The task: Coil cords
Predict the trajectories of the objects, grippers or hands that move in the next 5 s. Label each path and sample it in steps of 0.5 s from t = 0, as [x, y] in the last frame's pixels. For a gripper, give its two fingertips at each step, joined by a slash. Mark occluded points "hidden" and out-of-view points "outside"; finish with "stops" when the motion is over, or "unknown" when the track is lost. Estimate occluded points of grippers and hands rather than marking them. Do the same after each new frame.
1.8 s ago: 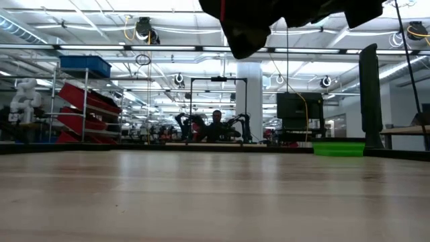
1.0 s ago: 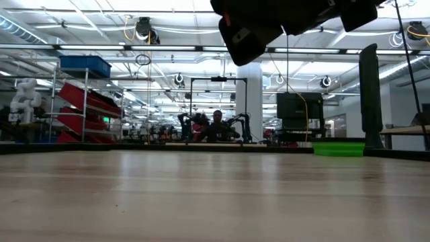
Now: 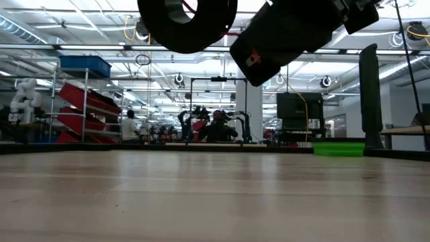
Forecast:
black spool with red cord: [188, 8] [205, 35] [219, 50] [229, 48] [237, 59] [243, 88] [241, 113] [232, 133] [233, 136] [239, 137] [244, 137]
robot's left gripper: outside [176, 44]/[176, 45] [186, 52]/[186, 52] [189, 56]/[188, 56] [205, 71]/[205, 71] [212, 115]/[212, 115] [198, 122]/[198, 123] [191, 155]/[191, 155] [193, 156]/[193, 156] [201, 153]/[201, 154] [216, 142]/[207, 160]
robot's right gripper: [244, 33]/[244, 33] [271, 45]/[271, 45] [288, 46]/[288, 46] [318, 27]/[318, 27] [306, 31]/[306, 31] [292, 63]/[292, 63] [287, 100]/[287, 100] [276, 98]/[276, 98] stops

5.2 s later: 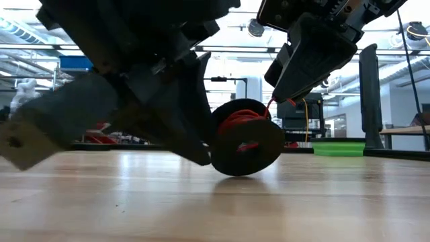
black spool with red cord: [247, 138] [252, 143] [257, 149] [257, 155] [256, 161] [256, 162] [256, 162] [254, 161] [239, 158] [227, 156] [224, 155]
robot's left gripper: [213, 143]/[202, 161] [235, 111]/[226, 128] [246, 79]/[244, 93] [256, 118]/[256, 123] [255, 116]/[255, 120] [269, 115]/[268, 118] [258, 136]/[258, 140] [253, 139]/[252, 143] [231, 141]/[231, 144] [223, 133]/[222, 136] [193, 51]/[192, 51]
robot's right gripper: [279, 99]/[279, 99] [294, 111]/[294, 111] [296, 114]/[296, 114] [298, 116]/[297, 117] [311, 100]/[301, 110] [367, 13]/[347, 34] [386, 2]/[360, 26] [386, 1]/[360, 26] [386, 1]/[360, 25] [371, 20]/[350, 39] [337, 20]/[327, 32]

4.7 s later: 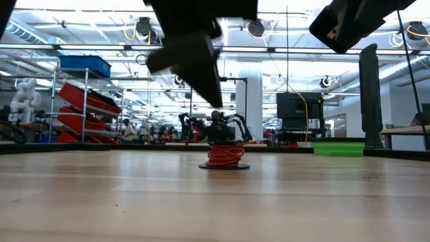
robot's left gripper: [218, 108]/[217, 110] [175, 11]/[175, 11] outside outside [130, 22]/[130, 22] [134, 60]/[134, 60] [114, 55]/[114, 55] [111, 59]/[111, 59] [115, 60]/[115, 60] [109, 47]/[109, 47] [105, 36]/[105, 35]
robot's right gripper: [366, 24]/[347, 40] [347, 21]/[336, 30] [373, 25]/[373, 25] [382, 20]/[382, 20] [414, 21]/[414, 21] [384, 55]/[384, 55] [374, 74]/[374, 74] [372, 67]/[372, 67] [381, 60]/[381, 60] [389, 56]/[389, 56] [391, 45]/[391, 45]

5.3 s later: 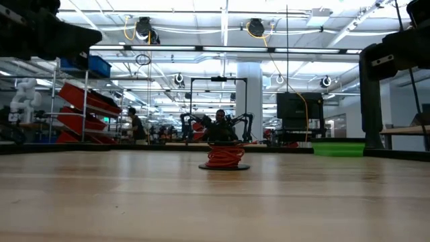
robot's left gripper: [99, 37]/[99, 37] [91, 36]/[91, 36] [98, 45]/[98, 45] [104, 51]/[104, 51] [104, 52]/[104, 52] [104, 53]/[104, 53] [103, 53]/[103, 53] [101, 52]/[101, 52] stops
robot's right gripper: [391, 42]/[391, 42] [391, 41]/[391, 41] [387, 42]/[387, 42] [364, 48]/[364, 48] [362, 46]/[362, 46] [351, 53]/[351, 53] [348, 53]/[348, 53] [347, 54]/[347, 54] [346, 57]/[346, 57] stops

